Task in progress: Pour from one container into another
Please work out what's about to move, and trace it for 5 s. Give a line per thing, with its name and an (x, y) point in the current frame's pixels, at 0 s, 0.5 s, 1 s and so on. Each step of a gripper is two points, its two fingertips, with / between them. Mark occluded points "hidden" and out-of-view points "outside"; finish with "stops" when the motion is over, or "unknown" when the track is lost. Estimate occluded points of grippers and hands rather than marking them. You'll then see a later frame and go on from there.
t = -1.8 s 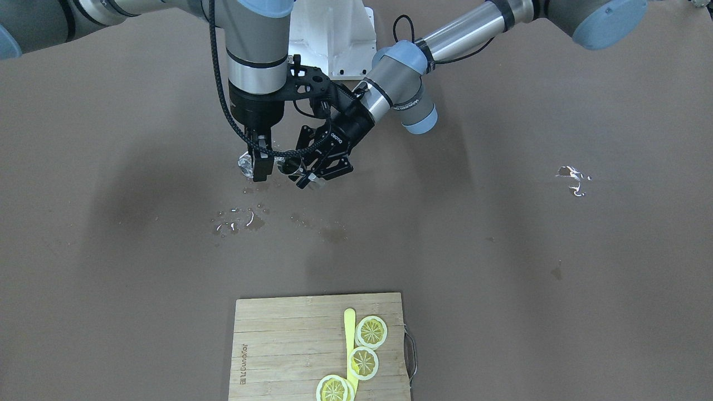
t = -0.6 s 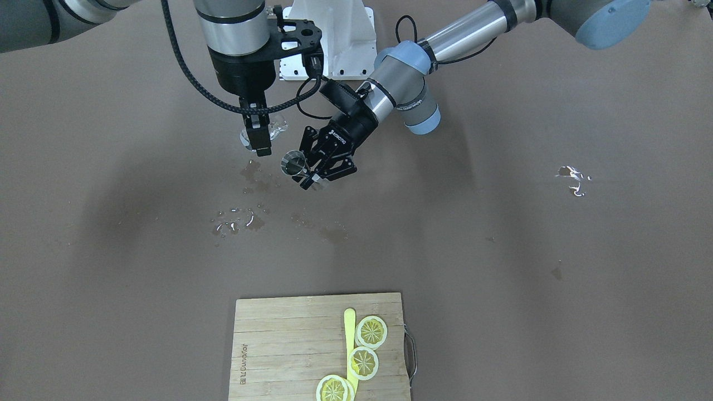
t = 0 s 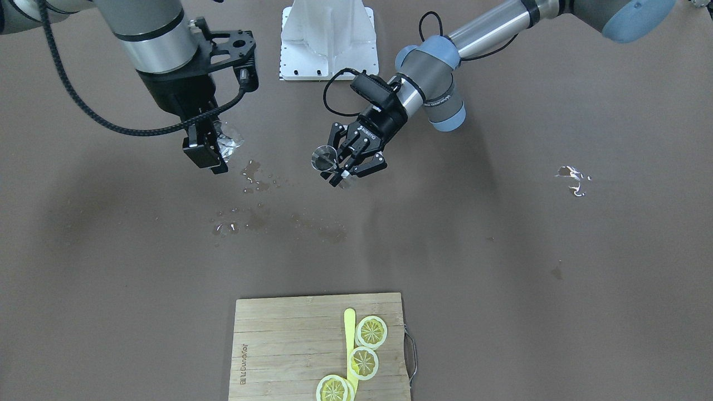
small clear glass cup: (224, 144) (180, 157) (155, 171) (141, 178) (127, 179) (113, 183) (100, 191) (112, 196) (125, 201) (139, 207) (151, 213)
steel jigger: (333, 168) (373, 179) (427, 188) (466, 190) (483, 184) (499, 173) (514, 152) (519, 154) (524, 157) stops
robot's left gripper: (330, 186)/(323, 180) (361, 198)/(353, 192) (425, 209)/(415, 204) (467, 221)/(455, 217) (488, 234)/(476, 231) (499, 189)/(489, 188) (517, 169)/(506, 168) (532, 171)/(523, 172) (542, 177)/(533, 179) (536, 176)/(528, 178) (532, 176)/(524, 177)
robot's right gripper: (222, 149)/(223, 171) (183, 164)/(181, 186) (166, 174)/(161, 198) (169, 183)/(160, 207) (159, 186)/(147, 210) (135, 180)/(123, 202) (124, 190)/(112, 211) (119, 198)/(107, 219) (124, 202)/(113, 222) (154, 203)/(146, 223) (175, 212)/(168, 231)

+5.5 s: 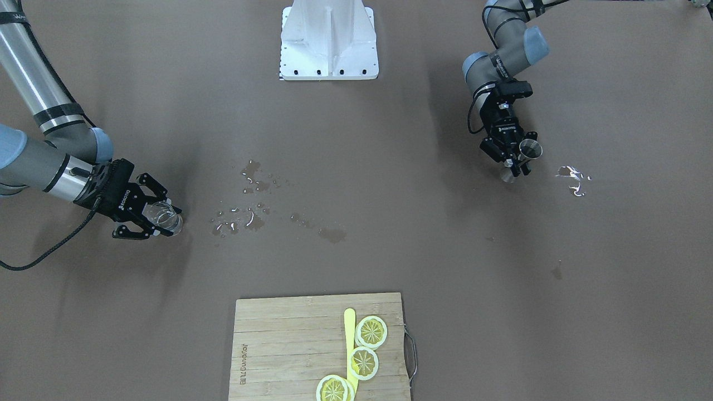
robot's left gripper: (527, 174)/(519, 175) (530, 169)/(507, 173) (534, 163)/(497, 168) (538, 158)/(500, 163) (554, 144)/(514, 147) (563, 117)/(521, 122) (557, 102)/(511, 113) (544, 115)/(494, 124) (580, 161)/(528, 162) (643, 198)/(588, 191) (700, 200)/(652, 197)
robot's right gripper: (179, 214)/(172, 234) (181, 215)/(173, 234) (180, 208)/(168, 239) (180, 204)/(166, 240) (180, 202)/(165, 239) (161, 201)/(145, 241) (138, 215)/(112, 257) (106, 228)/(69, 266) (38, 235)/outside outside outside

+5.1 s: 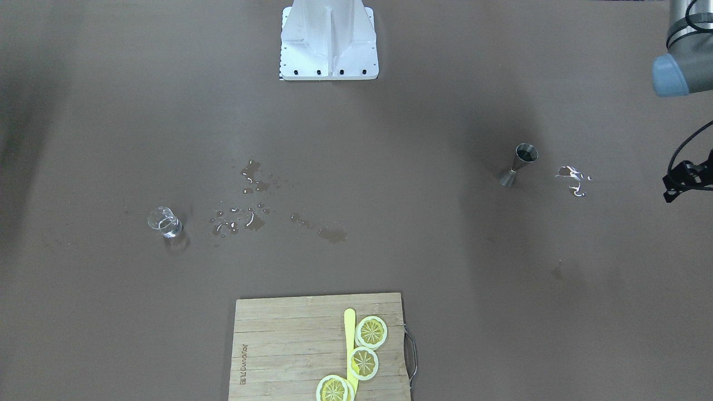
robot's left gripper: (712, 199)/(666, 198) outside outside outside stops

